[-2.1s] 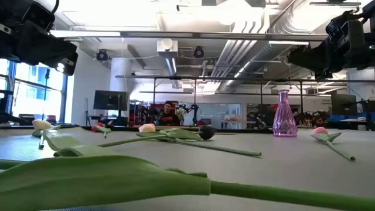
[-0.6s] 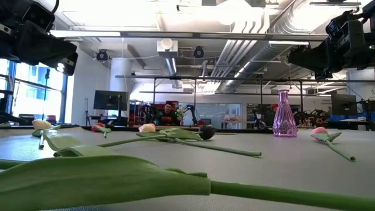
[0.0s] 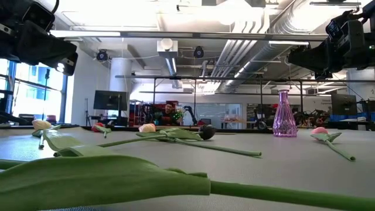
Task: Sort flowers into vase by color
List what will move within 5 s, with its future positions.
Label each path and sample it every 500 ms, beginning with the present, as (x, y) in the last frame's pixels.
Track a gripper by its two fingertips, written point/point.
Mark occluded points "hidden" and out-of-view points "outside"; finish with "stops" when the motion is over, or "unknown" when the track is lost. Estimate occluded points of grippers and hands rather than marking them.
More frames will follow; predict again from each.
pink tulip: (330, 141) (330, 141) (330, 141) (330, 141) (330, 141) (330, 141) (330, 141) (336, 141) (316, 124) (263, 66) (270, 39)
robot's left gripper: (73, 50)/(73, 50) (81, 28)/(81, 28) (87, 14)/(87, 14) (104, 42)/(104, 42) (110, 74)/(110, 74) (110, 76)/(110, 76) (110, 80)/(110, 80) (107, 83)/(107, 83) (108, 82)/(108, 82) (114, 66)/(114, 66) (115, 68)/(115, 68)
robot's right gripper: (289, 68)/(289, 68) (289, 68)/(289, 68) (288, 66)/(288, 66) (287, 68)/(287, 68) (286, 75)/(290, 84) (302, 107)/(312, 112) (316, 139)/(327, 140) (322, 148)/(327, 148) (292, 125)/(292, 125) (261, 48)/(261, 48) (276, 12)/(276, 12)

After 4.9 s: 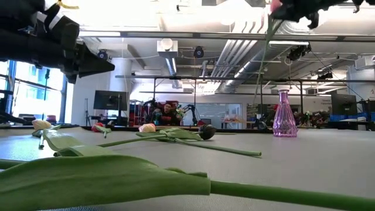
pink tulip: (267, 43) (283, 23) (283, 24) (281, 32) (284, 43) (283, 52) (279, 60) (276, 68) stops
robot's left gripper: (115, 68)/(115, 68) (115, 71)/(115, 71) (115, 72)/(115, 72) (115, 72)/(115, 72) (115, 73)/(115, 73) (116, 72)/(116, 72) (117, 70)/(117, 70) (130, 73)/(132, 71) (155, 98)/(157, 98) (160, 126)/(162, 127) (162, 128)/(163, 129)
robot's right gripper: (272, 19)/(272, 19) outside (289, 7)/(290, 7) (285, 6)/(285, 6) (284, 16)/(284, 16) (278, 42)/(282, 42) (283, 41)/(292, 44) (281, 51)/(288, 56) (279, 42)/(285, 49) (277, 45)/(282, 50) (274, 49)/(280, 52)

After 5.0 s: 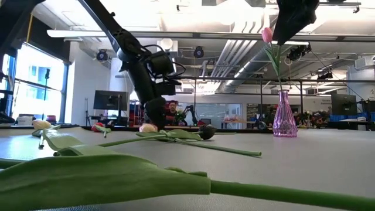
pink tulip: (182, 131) (182, 131) (183, 128) (184, 125) (185, 122) (214, 103) (234, 88) (244, 89) (254, 90) (258, 72) (258, 42)
robot's left gripper: (162, 128)/(163, 129) (163, 127)/(164, 128) (162, 128)/(163, 128) (160, 137)/(160, 137) (165, 120)/(165, 120) (189, 97)/(189, 97) (204, 86)/(204, 86) (209, 83)/(209, 83) (210, 83)/(210, 84) (207, 64)/(208, 68) (193, 33)/(195, 32)
robot's right gripper: (274, 49)/(280, 52) (274, 49)/(279, 52) (263, 43)/(269, 48) (262, 43)/(268, 47) (272, 45)/(275, 50) (274, 79)/(274, 85) (233, 77)/(236, 84) (222, 99)/(226, 105) (222, 103)/(222, 103) (219, 94)/(219, 94) (221, 43)/(221, 43)

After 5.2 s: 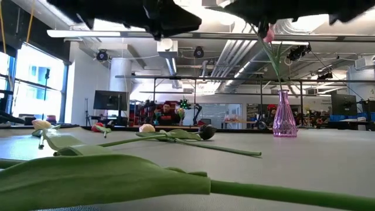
pink tulip: (258, 30) (259, 21) (255, 25) (253, 28) (249, 32) (244, 36) (246, 40) (275, 34) (294, 21) (292, 26) (285, 40)
robot's left gripper: (200, 27)/(202, 23) (242, 33)/(246, 29) (254, 29)/(259, 25) (256, 28)/(257, 28) (246, 47)/(246, 47) (246, 45)/(246, 45) (241, 55)/(242, 54) (224, 61)/(226, 59) (225, 58)/(226, 57) (228, 49)/(229, 48) (228, 48)/(229, 47)
robot's right gripper: (225, 19)/(225, 19) (235, 2)/(235, 2) (228, 9)/(228, 9) (228, 8)/(228, 8) (242, 25)/(239, 35) (234, 39)/(233, 46) (238, 51)/(238, 51) (274, 33)/(274, 33) (301, 20)/(301, 20) (288, 29)/(288, 29) (283, 38)/(283, 38)

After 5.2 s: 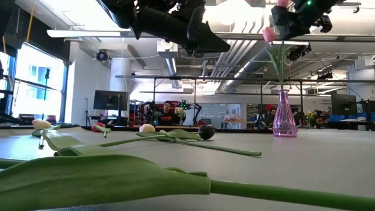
pink tulip: (282, 45) (278, 67) stops
black tulip: (157, 138) (157, 138) (157, 138) (157, 138) (157, 138) (157, 138) (156, 136) (158, 138) (159, 134) (167, 116) (194, 75)
cream tulip: (187, 142) (187, 142) (187, 142) (188, 142) (188, 142) (188, 142) (189, 141) (189, 141) (187, 141) (176, 140) (172, 139)
robot's left gripper: (228, 49)/(229, 48) (227, 51)/(228, 50) (202, 62)/(203, 61) (181, 88)/(183, 87) (197, 102)/(199, 100) (202, 130)/(206, 129) (199, 131)/(204, 131) (195, 130)/(199, 130) (198, 142)/(202, 141) (208, 119)/(209, 119) (229, 47)/(229, 47)
robot's right gripper: (281, 43)/(282, 43) (278, 32)/(288, 34) (273, 18)/(278, 28) (272, 29)/(272, 41) (266, 60)/(269, 70) (264, 62)/(268, 71) (264, 62)/(268, 71) (264, 62)/(268, 71) (263, 60)/(267, 70) (264, 61)/(267, 70) (264, 58)/(265, 66)

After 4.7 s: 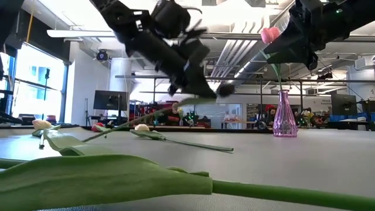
black tulip: (171, 108) (210, 53) (213, 36) (214, 35) (215, 37) (245, 40) (285, 33) (300, 30) (295, 37) (288, 55) (288, 68)
robot's left gripper: (215, 97)/(215, 97) (234, 18)/(234, 18) outside outside outside (239, 23)/(240, 20) (235, 35)/(236, 33) stops
robot's right gripper: (264, 62)/(267, 69) (253, 53)/(254, 61) (229, 23)/(229, 33) (209, 29)/(211, 37) (212, 35)/(212, 35) (246, 41)/(246, 41) (290, 26)/(290, 26) (301, 25)/(301, 25) (294, 35)/(294, 35) (286, 55)/(286, 55) (277, 58)/(286, 61)

